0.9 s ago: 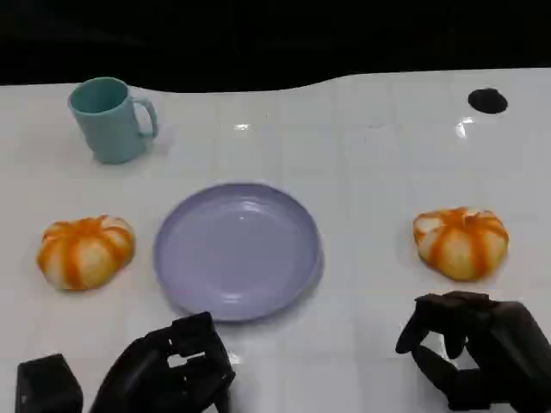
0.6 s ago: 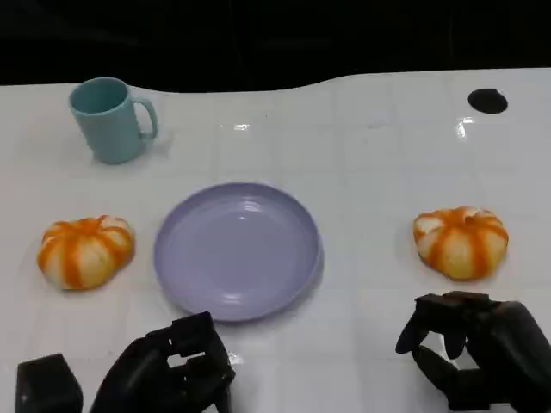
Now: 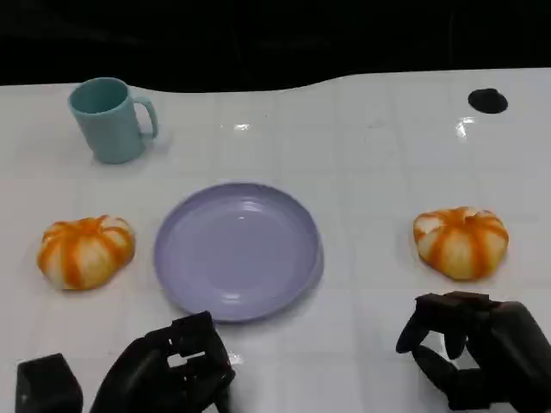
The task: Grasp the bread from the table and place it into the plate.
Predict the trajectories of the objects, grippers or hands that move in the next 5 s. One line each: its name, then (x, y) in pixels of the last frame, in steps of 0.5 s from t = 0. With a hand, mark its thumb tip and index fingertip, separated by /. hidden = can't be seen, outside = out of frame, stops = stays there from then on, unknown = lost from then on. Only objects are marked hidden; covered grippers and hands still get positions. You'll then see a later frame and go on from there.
orange-striped bread roll: (461, 244) (461, 244) (461, 244) (461, 244) (461, 244) (461, 244) (461, 244) (443, 237) (414, 227) (385, 216) (325, 217)
hand on the right: (415, 349)/(399, 349) (418, 335)/(401, 329) (445, 300)/(423, 252) (458, 282)/(433, 207) (452, 273)/(426, 195) (452, 275)/(426, 204) (455, 280)/(429, 216) (436, 276)/(414, 219) (404, 265)/(386, 216) (372, 254)/(359, 213) (313, 256)/(300, 219)

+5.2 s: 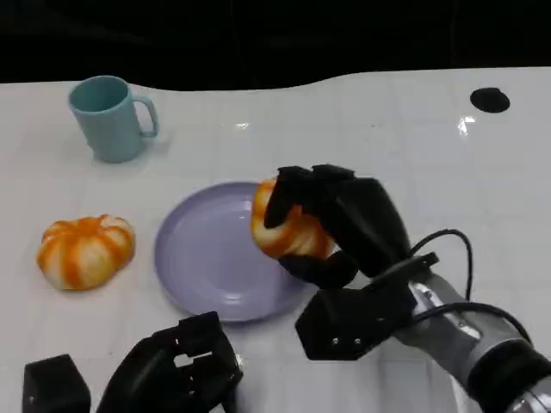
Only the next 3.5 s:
orange-striped bread roll: (293, 221) (262, 225) (236, 244) (223, 270) stops
hand on the right: (282, 261)/(269, 224) (255, 262)/(235, 217) (248, 268)/(218, 201) (272, 274)/(244, 196) (334, 286)/(306, 219) (385, 314)/(358, 271) (404, 338)/(382, 314) (424, 340)/(405, 339)

